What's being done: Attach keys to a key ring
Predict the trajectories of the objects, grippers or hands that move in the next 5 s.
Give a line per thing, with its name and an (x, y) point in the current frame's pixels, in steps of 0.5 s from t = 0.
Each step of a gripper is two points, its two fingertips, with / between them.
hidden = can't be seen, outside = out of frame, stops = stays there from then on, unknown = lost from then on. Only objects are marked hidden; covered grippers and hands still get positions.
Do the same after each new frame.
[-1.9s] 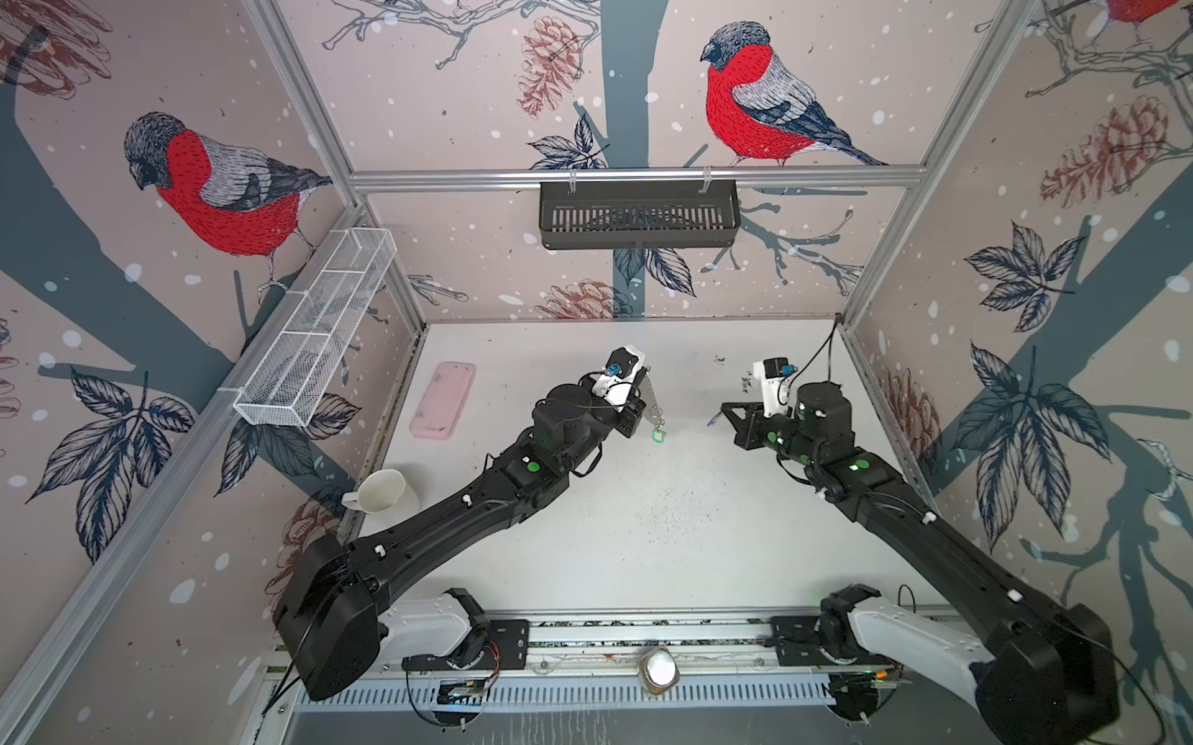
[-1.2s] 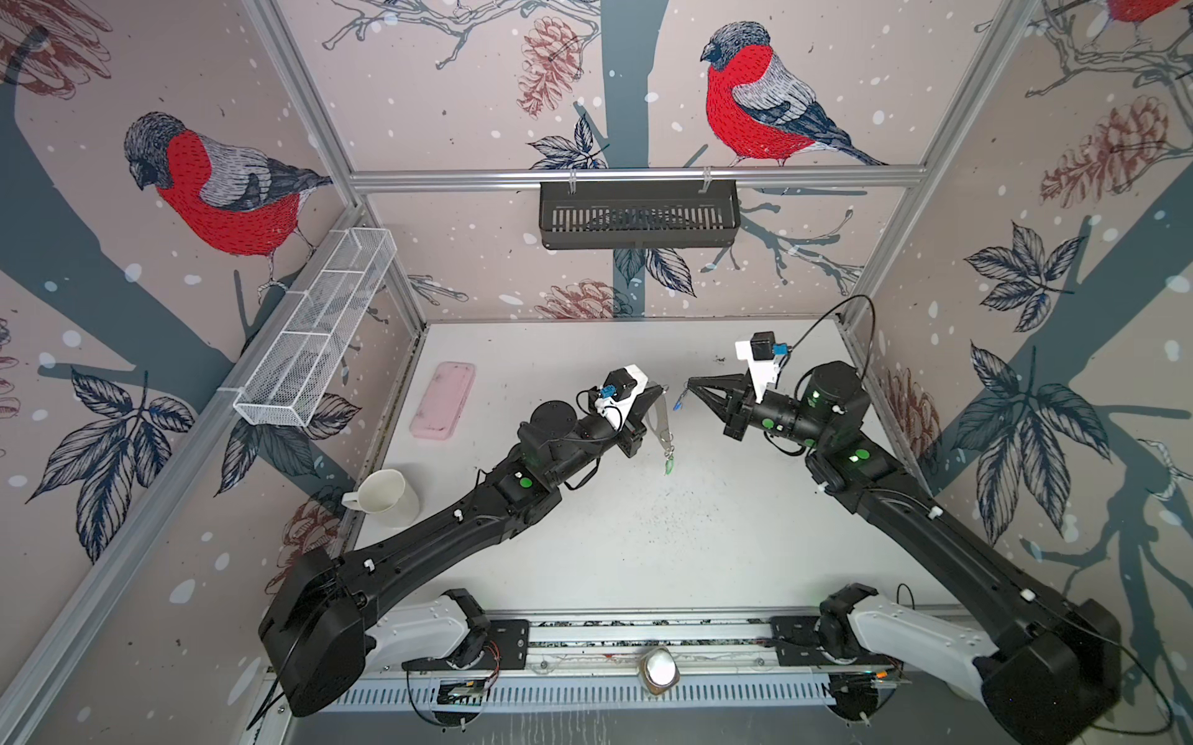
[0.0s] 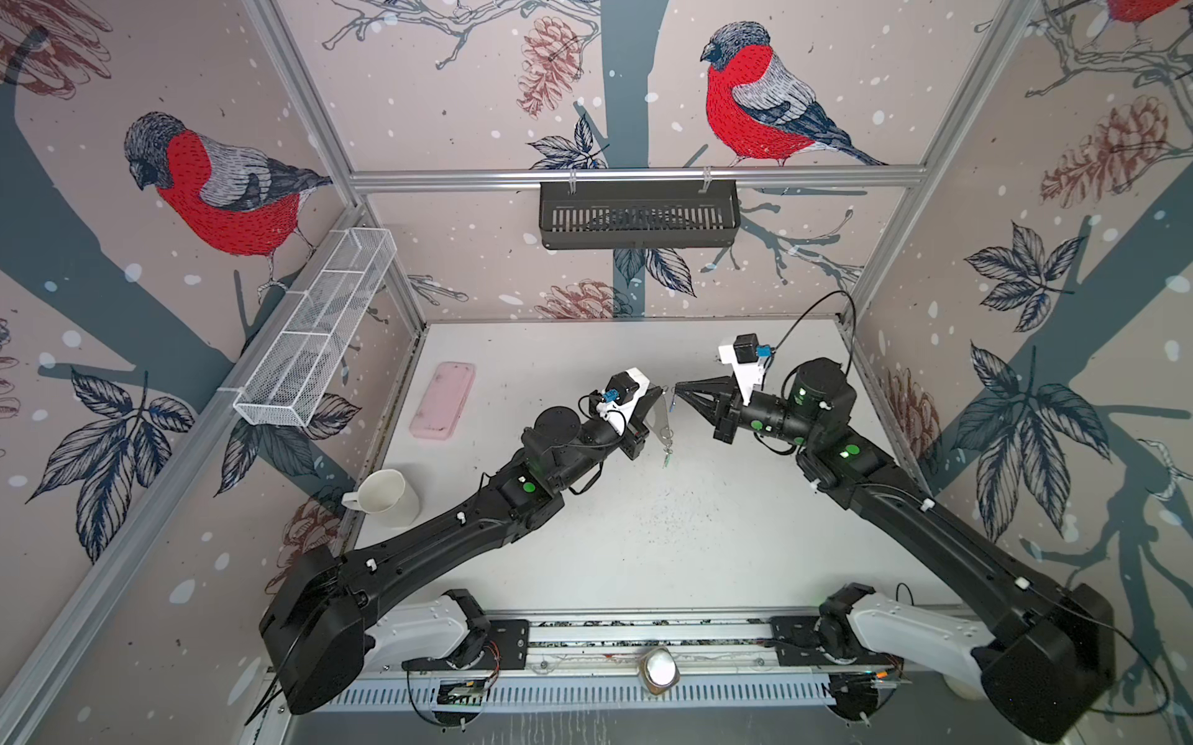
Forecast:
key with blue tag: (673, 400) (669, 402) (671, 402) (672, 401) (671, 400) (667, 402) (666, 407) (665, 408) stops

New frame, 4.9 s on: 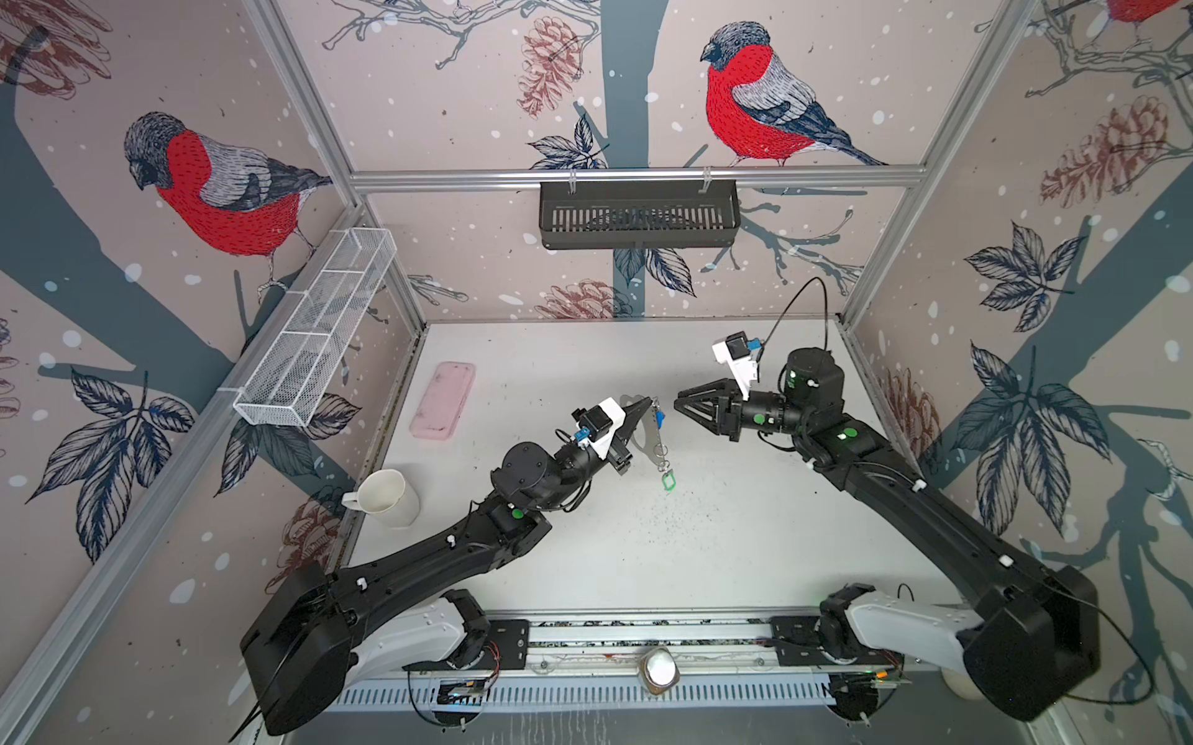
metal key ring with green tag: (651, 440) (652, 436) (646, 415) (644, 404) (643, 397) (645, 401) (648, 405) (648, 401) (647, 387) stops
key with blue tag: (658, 413) (660, 415) (660, 402) (660, 389) (658, 386) (658, 388) (658, 389) (659, 386) (662, 367) stops
robot's left gripper: (650, 400)/(650, 400) (653, 400)/(653, 400) (652, 390)/(653, 391) (645, 371)/(645, 371) (652, 371)/(652, 372) (653, 372)/(653, 372) (652, 370)/(652, 370) (647, 367)/(651, 371) (641, 370)/(644, 373) (660, 366)/(670, 375) (654, 359)/(667, 369)
robot's right gripper: (675, 404)/(679, 396) (679, 395)/(684, 382) (674, 384)/(677, 374) (677, 361)/(681, 353) (664, 372)/(667, 363) (657, 370)/(659, 363) (658, 368)/(659, 367) (662, 365)/(662, 365) (665, 352)/(666, 352) stops

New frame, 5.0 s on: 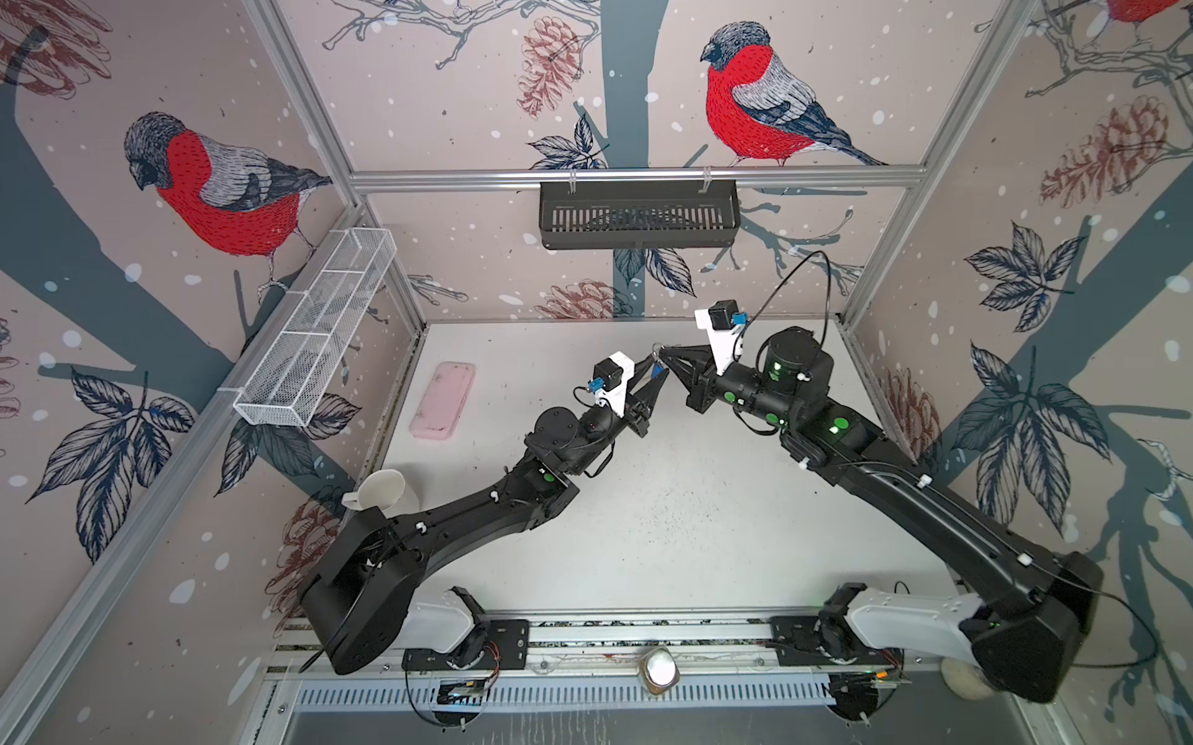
metal key ring with green tag: (645, 384) (643, 387) (642, 388) (638, 392) (632, 395) (625, 398) (623, 402) (626, 405) (633, 416) (638, 433) (645, 469)
key with blue tag: (656, 367) (651, 372) (648, 375) (642, 377) (634, 381) (627, 386) (624, 391) (624, 395) (625, 409) (642, 429) (647, 451)
robot's left gripper: (654, 359)/(667, 369) (659, 362)/(660, 363) (656, 365)/(658, 366) (653, 367)/(654, 368) (643, 370)/(645, 371) (638, 375)/(639, 376) (636, 380)/(637, 381) (628, 377)/(636, 384) (623, 388)/(632, 395) (622, 393)/(629, 401) (636, 416)/(639, 421)
robot's right gripper: (661, 353)/(662, 352) (659, 358)/(659, 357) (664, 361)/(664, 361) (660, 366)/(661, 365) (654, 368)/(654, 368) (648, 378)/(648, 378) (646, 383)/(647, 383) (650, 386)/(651, 386) (650, 400)/(650, 399) (652, 418)/(652, 418) (651, 434)/(651, 433)

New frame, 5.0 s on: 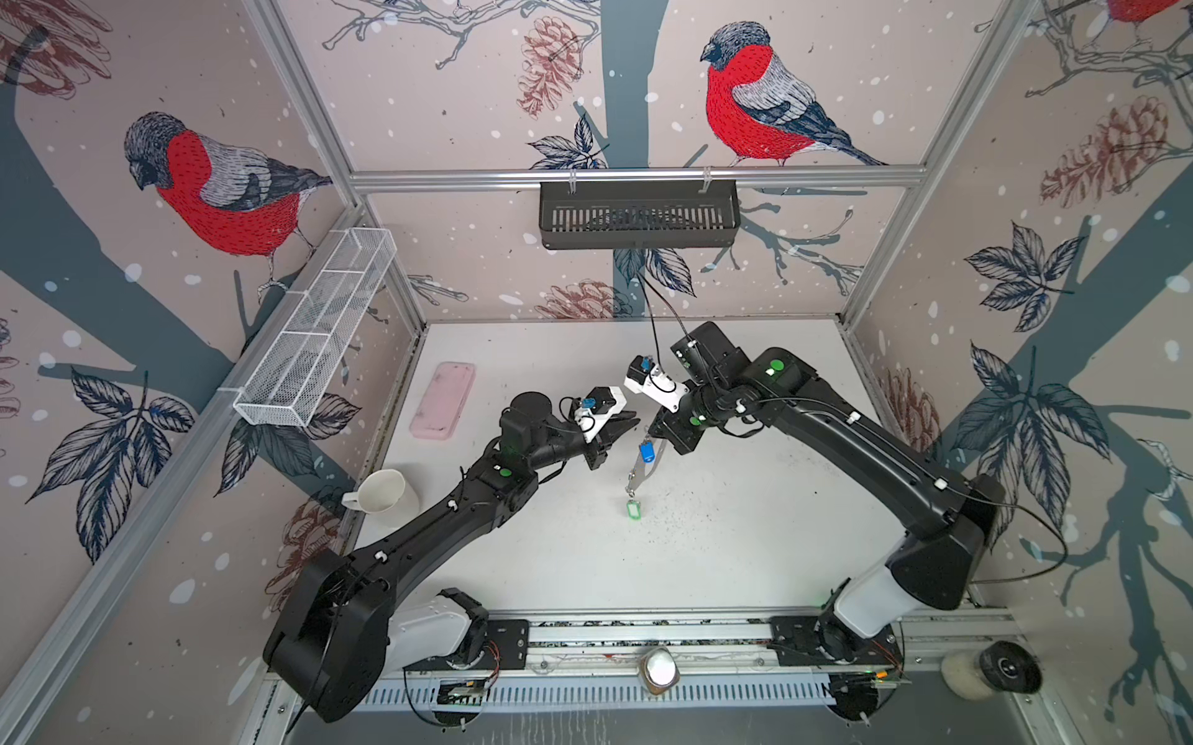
metal key ring with green tag: (645, 469) (644, 468) (641, 473) (645, 469) (645, 472) (643, 472) (645, 467) (659, 444) (658, 414) (657, 400) (656, 399)
key with blue tag: (647, 451) (645, 452) (649, 453) (650, 455) (649, 460) (649, 457) (651, 451) (659, 436) (663, 405) (662, 391) (662, 388)
robot's left gripper: (636, 415)/(639, 420) (643, 423)/(645, 430) (649, 424)/(651, 431) (649, 427)/(651, 438) (653, 439)/(653, 443) (652, 443)/(652, 443) (651, 431)/(651, 431) (653, 419)/(653, 419) (659, 383)/(659, 384) (655, 367)/(655, 368) (657, 369)/(657, 369)
robot's right gripper: (651, 434)/(651, 433) (649, 436)/(650, 435) (654, 437)/(655, 436) (654, 440)/(654, 440) (655, 445)/(656, 445) (656, 446)/(656, 446) (656, 430)/(659, 424) (679, 391)/(688, 382) (692, 354)/(704, 345) (695, 347)/(705, 338) (678, 371)/(685, 359)

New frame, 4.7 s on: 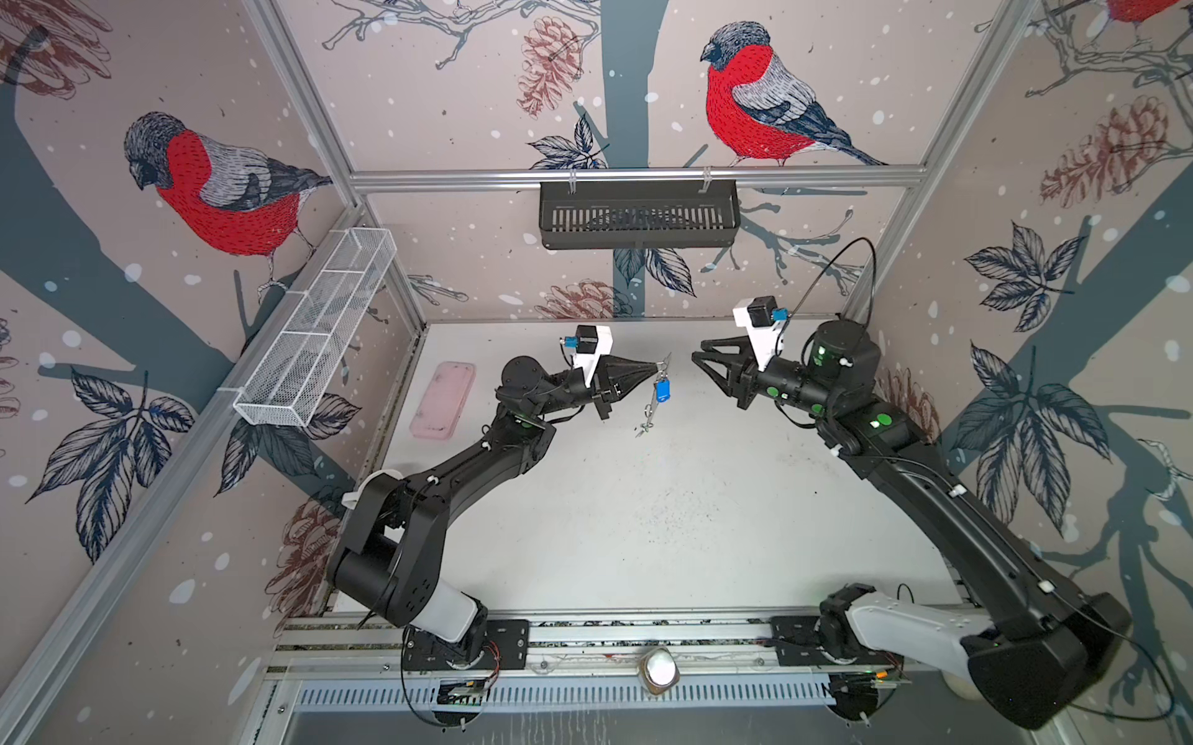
robot's right gripper: (693, 356)/(702, 345) (672, 375)/(677, 366) (669, 376)/(672, 370) (665, 378)/(667, 371) (661, 378)/(663, 374) (662, 378)/(662, 377) (671, 365)/(672, 365) (667, 357)/(667, 357) stops

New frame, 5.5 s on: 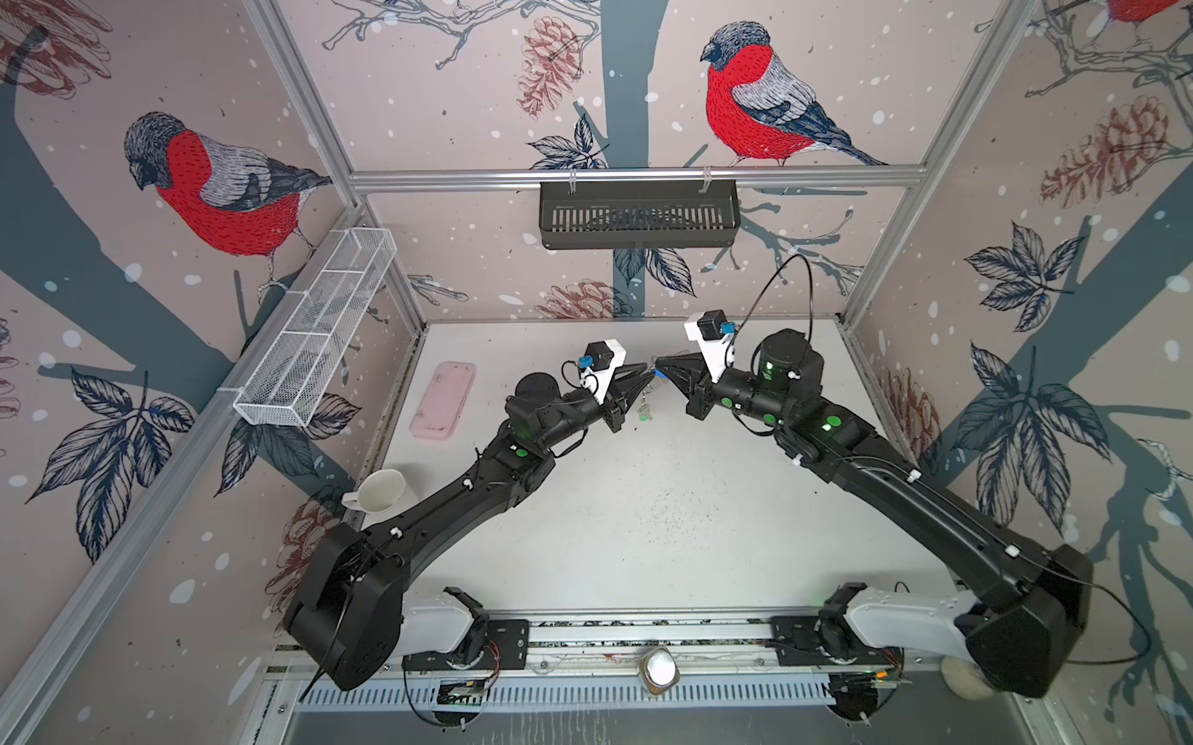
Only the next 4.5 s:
metal key ring with green tag: (649, 389) (649, 392) (654, 395) (645, 408) (645, 405) (646, 399) (634, 400) (622, 400) (614, 401) (611, 405)
key with blue tag: (658, 374) (658, 383) (654, 390) (648, 393) (643, 392) (640, 391) (632, 391) (625, 391) (616, 394) (618, 399)
robot's left gripper: (646, 366)/(653, 373) (645, 373)/(653, 385) (645, 371)/(654, 383) (650, 372)/(653, 377) (650, 375)/(652, 377) (648, 374)/(649, 375) (645, 377)/(645, 378) (634, 379)/(635, 380) (628, 384)/(629, 385) (627, 388)/(627, 389)
robot's right gripper: (657, 364)/(657, 363) (659, 365)/(659, 364) (658, 367)/(659, 366) (654, 370)/(654, 370) (655, 370)/(656, 370) (654, 372)/(654, 371) (650, 378)/(651, 377) (642, 384)/(642, 384) (635, 392)/(635, 391) (631, 399)/(632, 398)

